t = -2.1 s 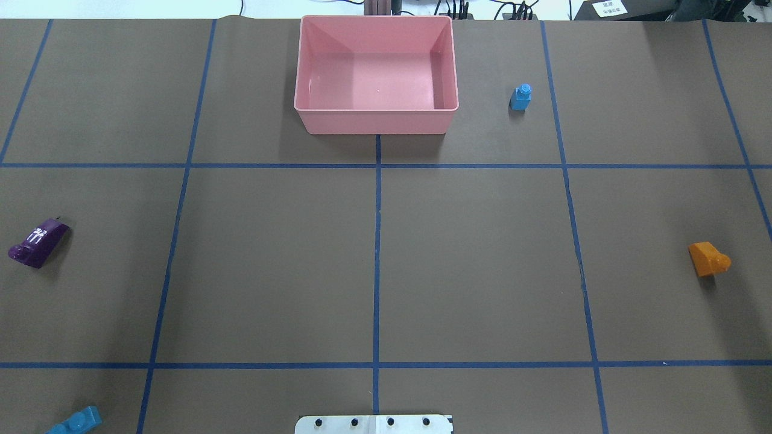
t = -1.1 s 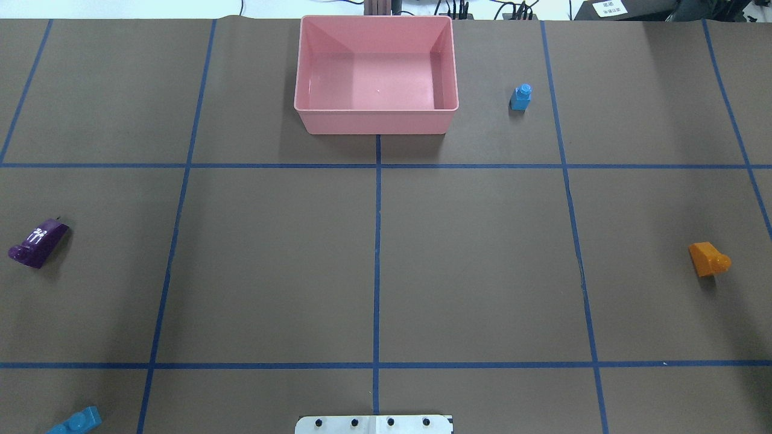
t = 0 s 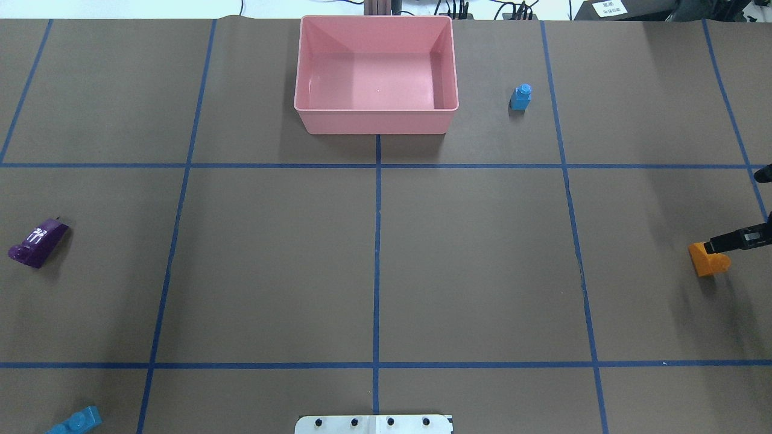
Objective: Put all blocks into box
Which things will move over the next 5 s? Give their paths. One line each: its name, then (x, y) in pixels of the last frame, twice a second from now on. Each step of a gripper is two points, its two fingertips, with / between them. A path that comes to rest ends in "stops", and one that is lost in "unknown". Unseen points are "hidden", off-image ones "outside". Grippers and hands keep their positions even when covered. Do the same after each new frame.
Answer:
orange block: (709, 258) (709, 258) (703, 259) (663, 227) (575, 163) (488, 104) (413, 53) (400, 65) (382, 103) stops
robot's left gripper: outside outside outside outside outside outside outside outside outside outside outside/(10, 242)
robot's right gripper: (707, 249)/(748, 241) (692, 261)/(731, 254) (693, 265)/(710, 263) (661, 238)/(676, 235) (567, 168)/(582, 167) (471, 105)/(487, 105) (403, 55)/(419, 56) (395, 72)/(412, 72) (382, 72)/(421, 74) (404, 44)/(451, 46) (482, 56)/(531, 56)

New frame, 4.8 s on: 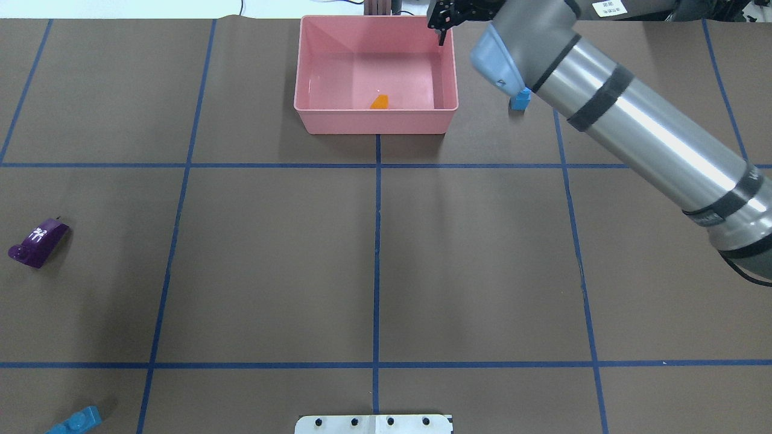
purple block: (39, 242) (39, 242) (42, 241) (58, 221) (97, 181) (191, 120) (302, 84) (338, 78) (331, 90) (324, 99) (324, 99)
robot's left gripper: outside (5, 231)/(35, 256) (22, 243)/(45, 263) (31, 238)/(42, 248) (83, 189)/(98, 193) (179, 124)/(196, 123) (305, 86)/(322, 82) (333, 80)/(349, 78) (323, 78)/(357, 76) (264, 91)/(310, 94) (244, 105)/(291, 108)
robot's right gripper: (444, 45)/(493, 46) (536, 78)/(584, 74) (569, 99)/(615, 93) (574, 101)/(620, 94) (581, 107)/(627, 99) (583, 111)/(627, 103) (581, 111)/(623, 103) (572, 106)/(614, 99) (548, 91)/(590, 85) (527, 79)/(568, 76) (503, 95)/(541, 95)

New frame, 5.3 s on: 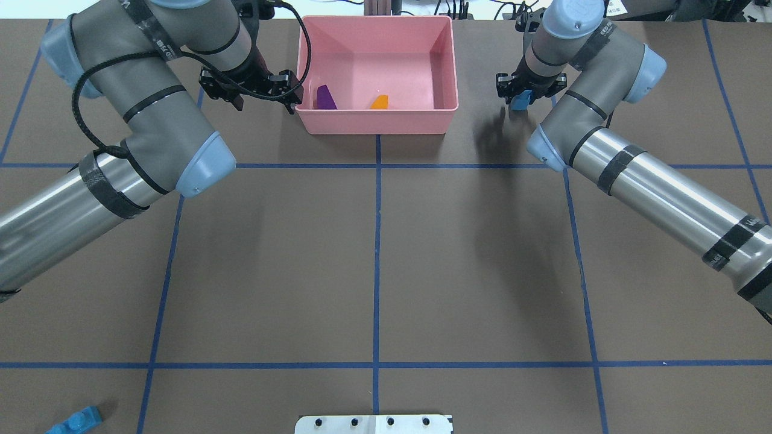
small blue block: (520, 98) (523, 73) (508, 32) (455, 59) (409, 80) (400, 79) stops
robot's left gripper: (244, 107)/(292, 110) (246, 106)/(293, 109) (235, 113)/(283, 118) (185, 133)/(233, 144) (166, 144)/(215, 156) (164, 180)/(211, 194) (138, 264)/(181, 289) (106, 341)/(139, 377) (92, 389)/(115, 433) (77, 407)/outside (78, 416)/outside
robot's right gripper: (507, 100)/(531, 100) (518, 73)/(533, 74) (497, 29)/(513, 33) (434, 34)/(449, 39) (405, 56)/(434, 64) (409, 58)/(455, 65) (472, 67)/(523, 68) (530, 72)/(583, 70) (535, 73)/(588, 71) stops

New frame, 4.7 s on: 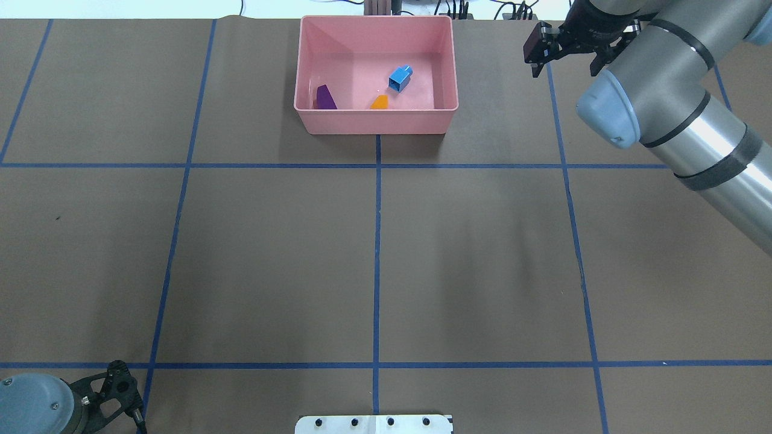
long blue block: hidden hidden (87, 392) (135, 315) (246, 213) (284, 152) (312, 96) (337, 48) (334, 63) (332, 76) (332, 76)
robot's left gripper: (75, 409)/outside (83, 422)/outside (99, 387)/(110, 402) (140, 288)/(157, 297) (231, 190)/(250, 190) (339, 99)/(357, 96) (342, 23)/(359, 19) (320, 10)/(338, 8) (302, 24)/(351, 24) (192, 55)/(241, 74) (44, 51)/(89, 83)
robot's right gripper: (536, 75)/(589, 73) (535, 75)/(588, 73) (536, 72)/(589, 70) (555, 74)/(607, 69) (624, 101)/(675, 90) (669, 140)/(721, 127) (699, 172)/(750, 159) (734, 211)/outside outside outside outside

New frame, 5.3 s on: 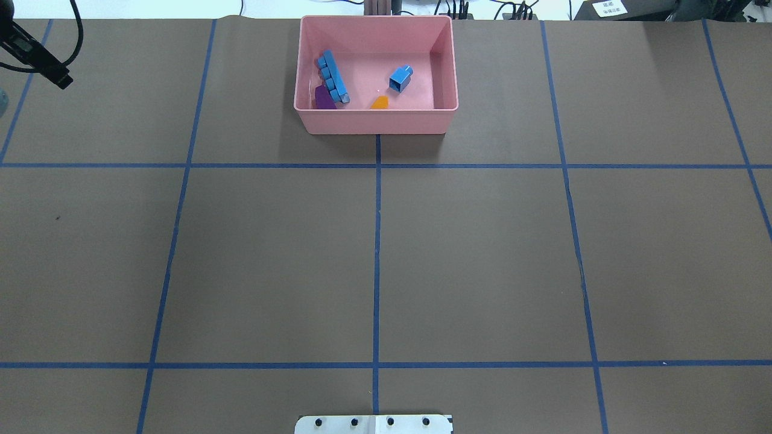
green block: hidden hidden hidden hidden hidden hidden hidden hidden hidden (710, 98) (569, 63)
robot's left gripper: (21, 52)/(65, 86) (7, 64)/(52, 99) (4, 67)/(49, 101) (7, 74)/(50, 107) (8, 76)/(52, 108) (10, 77)/(54, 109) (2, 85)/(46, 116) outside/(25, 140) outside outside outside
robot's right gripper: outside outside outside outside outside outside outside outside outside (700, 93)/(718, 94) (552, 56)/(571, 60)

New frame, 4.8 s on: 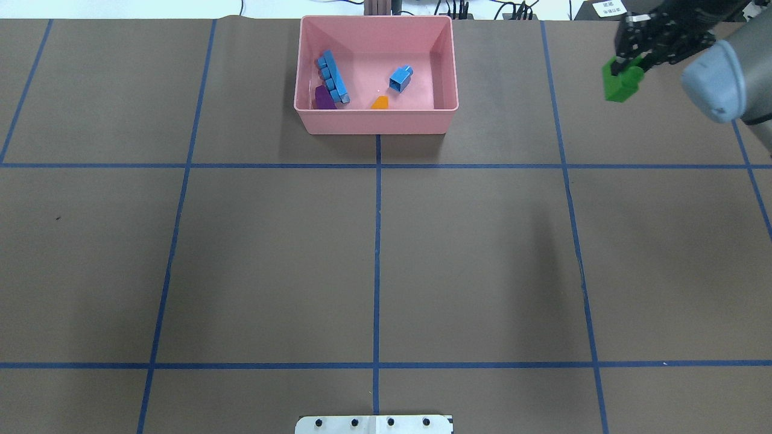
green block: (622, 78) (494, 41) hidden hidden hidden (391, 83) stops
robot's right gripper: (609, 72)/(628, 75) (481, 35)/(501, 40) (410, 28)/(428, 32) (383, 60)/(399, 63) (367, 63)/(409, 70) (378, 37)/(425, 42) (465, 17)/(517, 17) (598, 13)/(649, 10) (735, 77)/outside outside outside

